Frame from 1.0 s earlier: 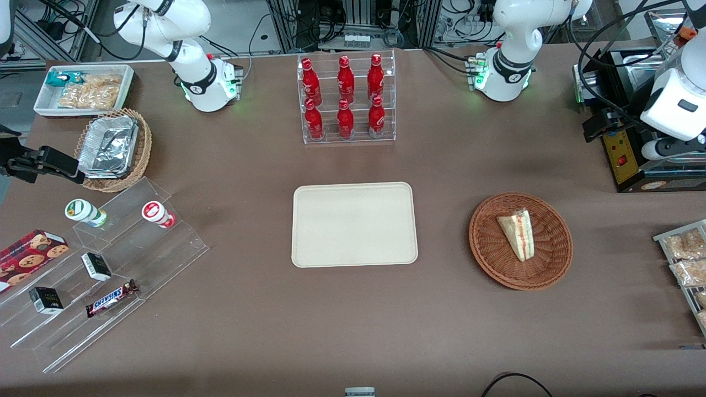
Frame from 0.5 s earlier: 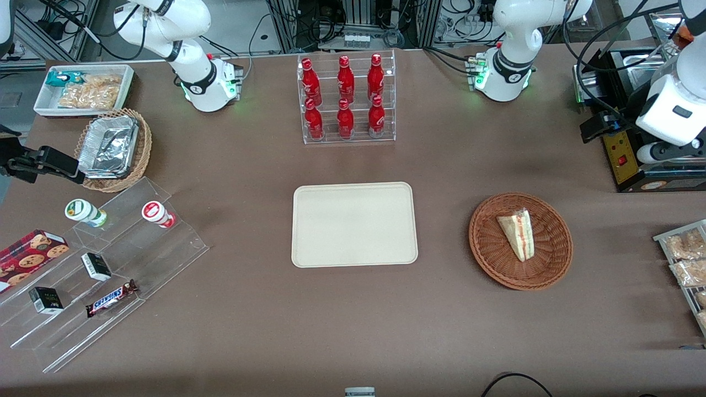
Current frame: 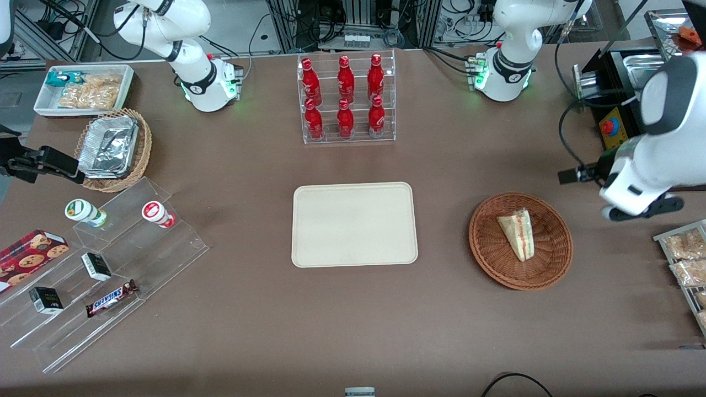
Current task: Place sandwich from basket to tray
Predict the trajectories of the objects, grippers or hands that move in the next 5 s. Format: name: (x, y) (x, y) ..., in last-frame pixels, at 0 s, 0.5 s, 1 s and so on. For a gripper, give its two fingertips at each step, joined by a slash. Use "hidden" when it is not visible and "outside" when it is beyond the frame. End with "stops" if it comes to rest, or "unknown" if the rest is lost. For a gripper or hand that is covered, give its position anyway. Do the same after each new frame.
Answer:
wrapped triangular sandwich: (517, 234) (517, 234) (517, 234) (517, 234) (518, 239) (495, 240) (457, 239) (396, 230) (358, 223) stops
gripper: (563, 178)/(602, 170) (539, 209)/(571, 201) (515, 226)/(543, 215) (494, 232)/(519, 221) (502, 230)/(512, 226) (520, 231)/(525, 229) (456, 223)/(462, 221) (379, 214)/(385, 213) (352, 209)/(358, 208) (348, 208)/(359, 208) (342, 210)/(366, 209)

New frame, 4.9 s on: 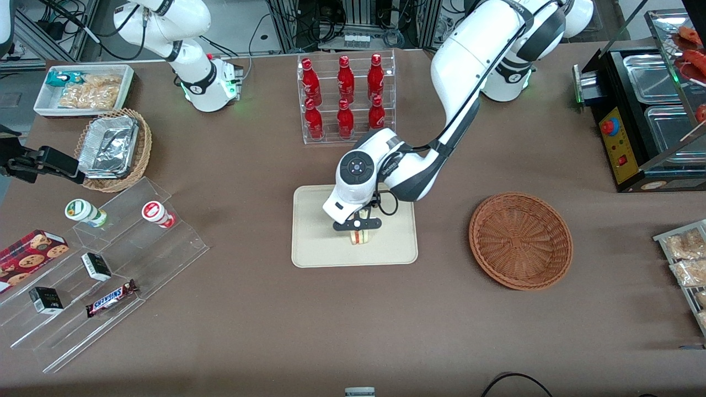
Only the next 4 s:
gripper: (344, 210)/(364, 208) (345, 223)/(375, 220) (389, 224)/(424, 217) (509, 205)/(552, 199) (591, 160)/(639, 155) (599, 133)/(647, 127) (587, 130)/(634, 126) (585, 134)/(631, 129) (588, 145)/(631, 139)

